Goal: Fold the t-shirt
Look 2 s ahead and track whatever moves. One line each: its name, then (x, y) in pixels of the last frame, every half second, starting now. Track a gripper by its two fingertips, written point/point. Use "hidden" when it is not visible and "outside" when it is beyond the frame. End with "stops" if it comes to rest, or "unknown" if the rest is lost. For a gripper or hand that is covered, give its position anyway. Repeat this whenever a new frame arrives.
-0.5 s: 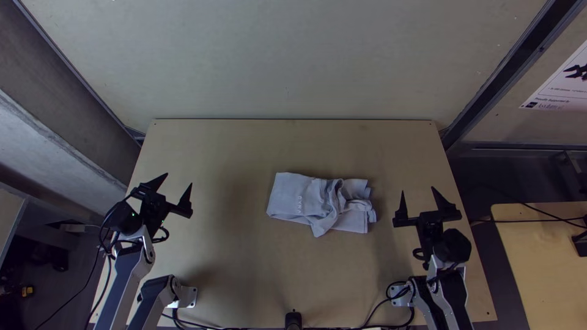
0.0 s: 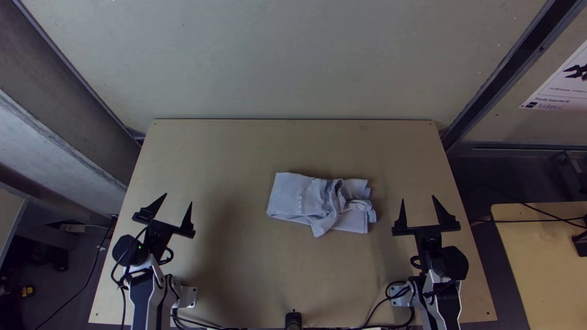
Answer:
robot's left gripper: (166, 192)/(194, 202) (162, 195)/(192, 204) (154, 196)/(185, 203) stops

